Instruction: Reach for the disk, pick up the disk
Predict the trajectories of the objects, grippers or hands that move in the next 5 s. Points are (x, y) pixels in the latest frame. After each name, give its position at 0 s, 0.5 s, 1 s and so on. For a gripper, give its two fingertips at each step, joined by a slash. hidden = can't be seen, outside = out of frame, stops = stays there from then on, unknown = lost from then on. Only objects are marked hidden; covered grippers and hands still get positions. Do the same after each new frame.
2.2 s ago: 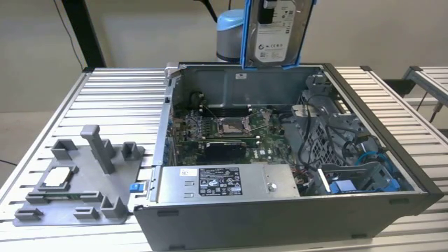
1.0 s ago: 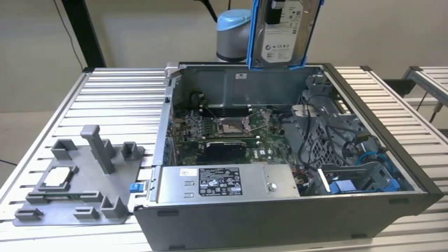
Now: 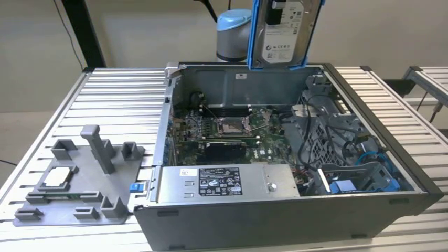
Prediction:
hard disk in blue caddy: (285, 25) (288, 29) (291, 32) (295, 37) (300, 41) (303, 44) (306, 47) (310, 51) (314, 57) (319, 62) (323, 67)
gripper: (270, 22)/(270, 22) (273, 25)/(273, 25) (276, 29)/(276, 29) (280, 33)/(280, 33) (283, 37)/(283, 37) (284, 38)/(284, 38) (288, 43)/(288, 43) (293, 50)/(293, 50) (298, 57)/(298, 57) (303, 64)/(303, 64) (305, 68)/(305, 68)

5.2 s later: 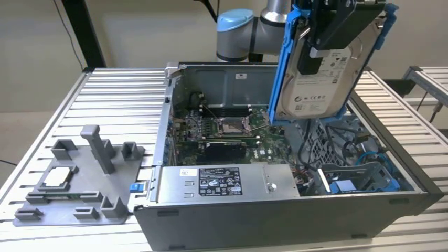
hard disk in blue caddy: (325, 69) (330, 70) (337, 72) (344, 74) (350, 77) (355, 81) (361, 84) (364, 85) (366, 85) (368, 85) (371, 85)
gripper: (305, 69)/(305, 69) (308, 70)/(308, 70) (317, 70)/(317, 70) (324, 74)/(324, 74) (330, 77)/(330, 77) (336, 81)/(336, 81) (339, 82)/(339, 82) (342, 82)/(342, 82) (344, 82)/(344, 82) (346, 82)/(346, 82) (348, 82)/(348, 82)

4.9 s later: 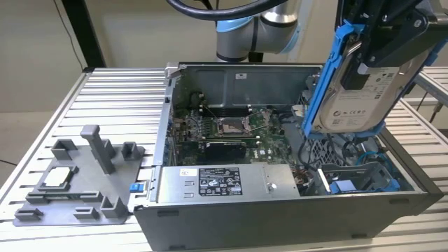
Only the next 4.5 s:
hard disk in blue caddy: (370, 85) (376, 85) (380, 87) (383, 87) (391, 90) (399, 92) (407, 94) (411, 96) (414, 96) (416, 97)
gripper: (348, 82)/(348, 82) (354, 82)/(354, 82) (357, 83)/(357, 83) (361, 85)/(361, 85) (367, 88)/(367, 88) (376, 89)/(376, 89) (383, 90)/(383, 90) (387, 91)/(387, 91) (389, 91)/(389, 91) (392, 92)/(392, 92)

